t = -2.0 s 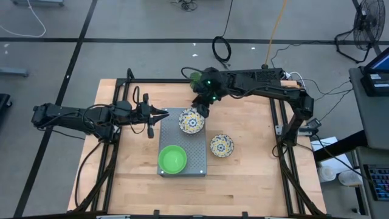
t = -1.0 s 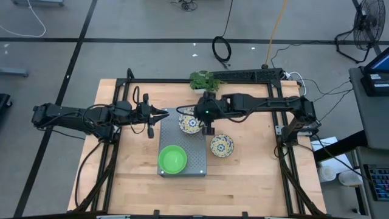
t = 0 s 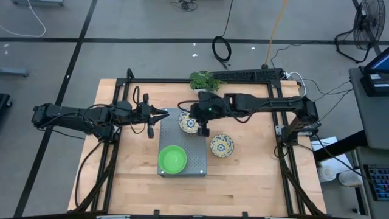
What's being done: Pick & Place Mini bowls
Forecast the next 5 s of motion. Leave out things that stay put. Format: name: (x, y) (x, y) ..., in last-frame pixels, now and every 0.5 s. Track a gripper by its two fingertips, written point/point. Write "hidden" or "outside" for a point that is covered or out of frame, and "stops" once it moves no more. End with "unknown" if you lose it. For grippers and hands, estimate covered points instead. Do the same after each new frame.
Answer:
robot's right gripper: (190, 115)/(190, 115) (189, 120)/(189, 120) (195, 121)/(195, 121) (184, 125)/(184, 125) (185, 126)/(185, 126) (196, 130)/(196, 130) (225, 136)/(226, 133) (226, 141)/(228, 135) (227, 142)/(229, 136) (228, 140)/(229, 137) (228, 139)/(228, 139)

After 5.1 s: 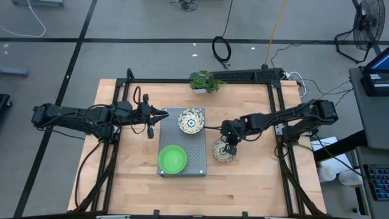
patterned mini bowl: (224, 150) (225, 139) (211, 126) (197, 120) (190, 118) (191, 119) (191, 119) stops
robot's right gripper: (228, 140)/(228, 139) (227, 131)/(227, 131) (215, 115)/(215, 115) (191, 110)/(191, 110) (192, 109)/(192, 109) (193, 109)/(193, 109) (193, 109)/(193, 109) (195, 113)/(195, 113) (193, 111)/(193, 110) (189, 110)/(190, 106) (188, 124)/(188, 121)

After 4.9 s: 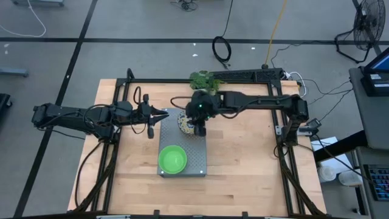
robot's left gripper: (169, 113)/(169, 115) (169, 113)/(169, 115) (169, 113)/(169, 115) (169, 113)/(169, 115) (169, 113)/(169, 115) (169, 113)/(169, 115) (165, 123)/(165, 125) (148, 132)/(148, 134) (149, 134)/(149, 136) (151, 130)/(151, 131) (151, 130)/(151, 131)
robot's right gripper: (187, 122)/(187, 118) (187, 125)/(187, 121) (182, 130)/(181, 126) (182, 131)/(181, 128) (198, 126)/(197, 121) (225, 137)/(225, 133) (246, 132)/(246, 132) (252, 129)/(252, 129) (247, 132)/(247, 132) (244, 137)/(244, 137) (244, 137)/(244, 137)

